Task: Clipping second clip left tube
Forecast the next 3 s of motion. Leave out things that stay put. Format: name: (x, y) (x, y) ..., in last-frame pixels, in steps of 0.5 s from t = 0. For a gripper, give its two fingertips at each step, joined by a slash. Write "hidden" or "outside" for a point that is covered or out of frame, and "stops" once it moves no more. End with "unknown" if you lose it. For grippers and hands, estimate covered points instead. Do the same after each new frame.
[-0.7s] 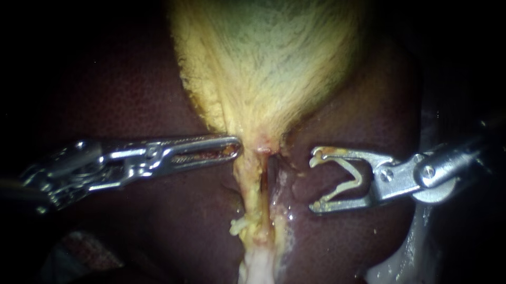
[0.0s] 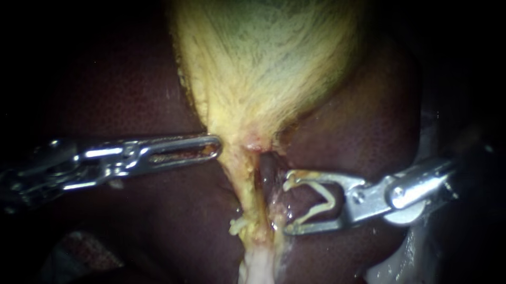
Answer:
white surgical clip: (311, 203) (263, 222) (255, 212) (251, 213) (243, 218) (239, 221) (235, 224)
yellowish cystic duct: (244, 188) (230, 188) (227, 192) stops
left gripper: (221, 144)/(220, 149) (201, 148)/(200, 155) (200, 156)/(199, 161) (201, 158)/(200, 164) stops
right gripper: (285, 176)/(284, 230) (239, 196)/(236, 248) (235, 188)/(232, 236) (235, 191)/(230, 235) (231, 200)/(221, 236) (223, 210)/(216, 232) (216, 218)/(213, 228)

